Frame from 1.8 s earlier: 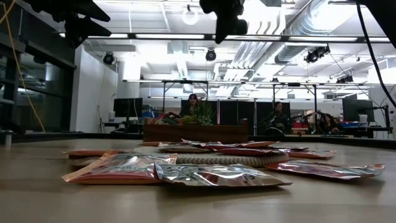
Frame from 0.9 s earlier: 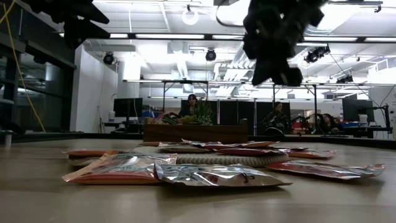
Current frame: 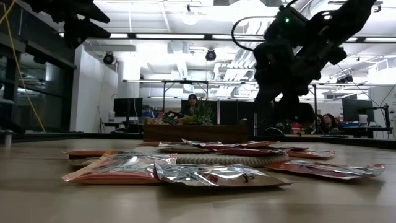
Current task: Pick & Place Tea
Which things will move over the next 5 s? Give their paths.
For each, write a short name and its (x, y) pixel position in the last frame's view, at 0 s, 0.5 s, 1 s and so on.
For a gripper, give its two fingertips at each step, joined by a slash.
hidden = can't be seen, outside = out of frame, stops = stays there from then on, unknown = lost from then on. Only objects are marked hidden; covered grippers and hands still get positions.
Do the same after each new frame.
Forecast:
red tea packet: (254, 145) (254, 145) (251, 145) (246, 144) (239, 141) (231, 125) (215, 95) (207, 82) (199, 105) (198, 112) (198, 119)
robot's right gripper: (252, 113)/(261, 128) (246, 132)/(256, 145) (244, 133)/(254, 147) (249, 138)/(253, 144) (248, 139)/(249, 139) (235, 105)/(235, 105) (221, 77)/(221, 77) (212, 68)/(212, 68) (204, 90)/(204, 90) (203, 94)/(203, 94) (202, 108)/(202, 108)

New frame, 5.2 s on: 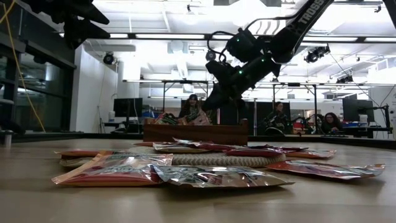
red tea packet: (157, 144) (157, 144) (157, 144) (157, 144) (157, 144) (157, 144) (157, 144) (157, 144) (159, 143) (163, 142) (166, 142)
round woven mat: (206, 157) (206, 157) (206, 157) (206, 157) (206, 157) (206, 157) (206, 157) (206, 157) (208, 157) (212, 157) (215, 157)
robot's left gripper: (110, 36)/(109, 22) (110, 36)/(109, 22) (110, 35)/(109, 22) (110, 35)/(108, 21) (110, 35)/(109, 21) (112, 53)/(114, 38) (134, 79)/(141, 62) (146, 110)/(147, 109) (144, 139)/(144, 139) (148, 150)/(148, 150) (150, 150)/(150, 150)
robot's right gripper: (202, 109)/(202, 109) (203, 109)/(204, 111) (203, 92)/(207, 96) (223, 72)/(225, 78) (226, 72)/(229, 78) (202, 86)/(206, 94) (201, 92)/(206, 99) (208, 100)/(214, 106) (204, 96)/(209, 102) (193, 109)/(199, 118) (191, 117)/(198, 126)

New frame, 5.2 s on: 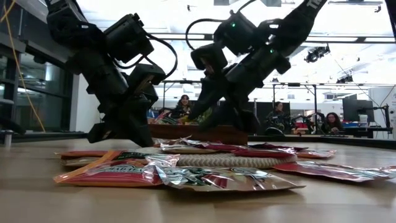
red tea packet: (166, 142) (168, 142) (168, 142) (168, 142) (168, 142) (165, 142) (163, 139) (177, 106) (193, 87) (200, 90) (201, 103)
robot's left gripper: (151, 149)/(151, 149) (152, 149)/(152, 149) (152, 149)/(152, 149) (152, 149)/(152, 149) (152, 149)/(152, 149) (151, 148)/(151, 148) (155, 124)/(160, 115) (150, 73)/(155, 57) (143, 40)/(144, 22) (139, 33)/(138, 14) (139, 30)/(138, 10)
robot's right gripper: (188, 120)/(195, 130) (181, 124)/(196, 142) (182, 124)/(193, 139) (182, 127)/(191, 137) (184, 132)/(190, 139) (185, 133)/(185, 133) (183, 129)/(183, 129) (193, 86)/(193, 86) (206, 72)/(206, 72) (211, 79)/(211, 79) (209, 96)/(209, 96)

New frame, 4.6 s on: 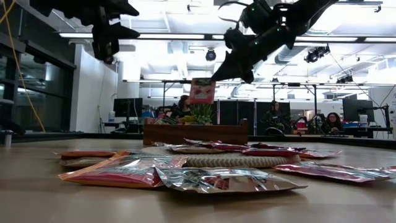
red tea packet: (202, 91) (200, 106) (199, 120) (199, 128) hidden hidden hidden hidden hidden hidden hidden
robot's left gripper: (139, 32)/(137, 12) (139, 30)/(138, 10) (138, 30)/(136, 9) (137, 28)/(134, 7) (138, 33)/(137, 13) (138, 74)/(142, 62) (156, 96)/(156, 96) (166, 116)/(166, 116) (162, 137)/(162, 137) (159, 150)/(159, 150) (149, 158)/(149, 158)
robot's right gripper: (212, 79)/(212, 79) (208, 98)/(208, 98) (202, 109)/(202, 109) (207, 114)/(207, 114) (204, 100)/(208, 103) (203, 62)/(207, 70) (209, 70)/(215, 79) (216, 74)/(224, 82) (217, 73)/(225, 81) (206, 70)/(215, 80) (190, 98)/(204, 111)

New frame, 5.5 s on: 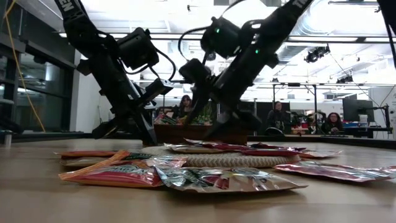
beige tea packet: (171, 145) (171, 145) (171, 144) (167, 135) (163, 126) (158, 116) (191, 89) (224, 61) (228, 53) (225, 81) (221, 91)
robot's left gripper: (145, 160)/(145, 160) (145, 160)/(145, 160) (146, 160)/(146, 160) (146, 159)/(146, 159) (146, 151)/(152, 145) (137, 114)/(144, 106) (133, 90)/(140, 82) stops
robot's right gripper: (183, 127)/(199, 141) (173, 135)/(188, 150) (169, 135)/(180, 147) (173, 138)/(174, 138) (172, 136)/(172, 136) (172, 108)/(172, 108) (215, 68)/(215, 68) (240, 58)/(240, 58) (234, 47)/(234, 47) (231, 81)/(231, 81) (227, 86)/(227, 86)

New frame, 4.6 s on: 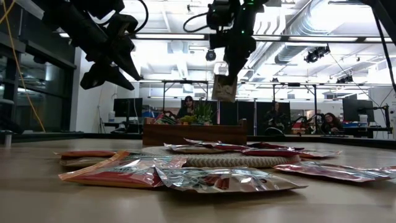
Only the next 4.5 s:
beige tea packet: (224, 88) (220, 92) (228, 110) (230, 115) (230, 122) (230, 126) stops
robot's right gripper: (230, 84)/(230, 84) (228, 90)/(228, 90) (234, 113)/(234, 113) (233, 116)/(233, 116) (236, 117)/(236, 117) (235, 112)/(233, 111) (228, 100)/(229, 100) (244, 66)/(249, 70) (253, 88)/(260, 96) (261, 116)/(269, 123)

